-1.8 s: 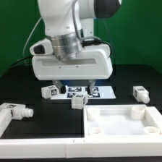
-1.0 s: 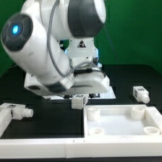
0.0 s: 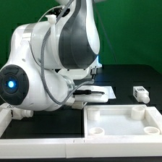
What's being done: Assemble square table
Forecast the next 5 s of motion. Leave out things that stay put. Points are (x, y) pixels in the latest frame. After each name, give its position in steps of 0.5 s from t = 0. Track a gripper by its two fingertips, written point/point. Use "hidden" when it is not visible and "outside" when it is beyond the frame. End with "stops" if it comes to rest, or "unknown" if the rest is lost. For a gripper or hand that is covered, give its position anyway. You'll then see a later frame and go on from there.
white table leg: (80, 100) (81, 99) (85, 92) (103, 82) (119, 78) (128, 82) (137, 87) (150, 91) (156, 95) (155, 102) (153, 109)
gripper: (69, 98)/(90, 98) (74, 99)/(85, 99) (81, 88)/(90, 87) (93, 81)/(104, 80) (115, 71)/(128, 69) (116, 74)/(130, 71) (121, 77)/(134, 75) (146, 80)/(159, 78) (148, 83)/(161, 81) (144, 94)/(157, 92) (144, 98)/(157, 96)

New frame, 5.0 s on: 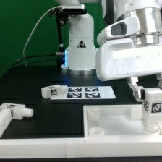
white table leg: (153, 109) (152, 114) (153, 115) (153, 115) (153, 115) (153, 115) (153, 115) (154, 115) (153, 116) stops
gripper: (144, 98)/(157, 96) (143, 105)/(156, 103) (143, 105)/(157, 103) (138, 100)/outside (137, 101)/outside (140, 102)/outside (145, 106)/outside (148, 104)/outside (149, 103)/outside (146, 103)/outside (142, 104)/outside

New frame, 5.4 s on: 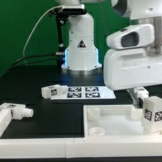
gripper: (143, 107)/outside (148, 108)/outside (145, 108)/(160, 108) (145, 106)/(158, 109) (143, 104)/outside (142, 109)/outside (145, 110)/outside (146, 108)/(161, 107) (144, 106)/(157, 108) (136, 105)/outside (137, 107)/outside

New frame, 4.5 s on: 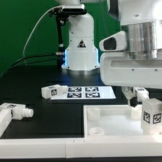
gripper: (136, 105)/outside (137, 107)/outside (144, 111)/outside (146, 109)/(161, 109) (144, 108)/(157, 111) (148, 106)/(153, 110) (152, 105)/(152, 111) (150, 84)/(154, 91) (149, 87)/(154, 94) (152, 79)/outside (151, 82)/outside

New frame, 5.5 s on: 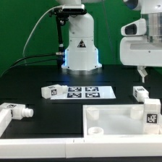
white table leg: (141, 94) (141, 94) (141, 94) (141, 94) (141, 94) (141, 94) (141, 94) (138, 93) (136, 95) (128, 97) (114, 96)
gripper: (151, 82)/outside (145, 85)/outside (147, 85)/outside (142, 86)/outside (140, 88)/outside (134, 97)/(156, 96) (139, 97)/(151, 97) (139, 96)/(147, 95) (139, 98)/(144, 95) (137, 99)/(137, 95) (122, 96)/(118, 93)

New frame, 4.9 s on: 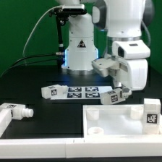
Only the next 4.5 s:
white table leg: (115, 96) (110, 97) (107, 98) stops
gripper: (126, 97)/(122, 93) (123, 97)/(116, 94) (116, 98)/(109, 95) (117, 98)/(107, 95) (123, 91)/(109, 87) (127, 90)/(127, 85) (121, 90)/(129, 86) (105, 91)/(126, 88) (100, 91)/(124, 90) (102, 93)/(123, 94)

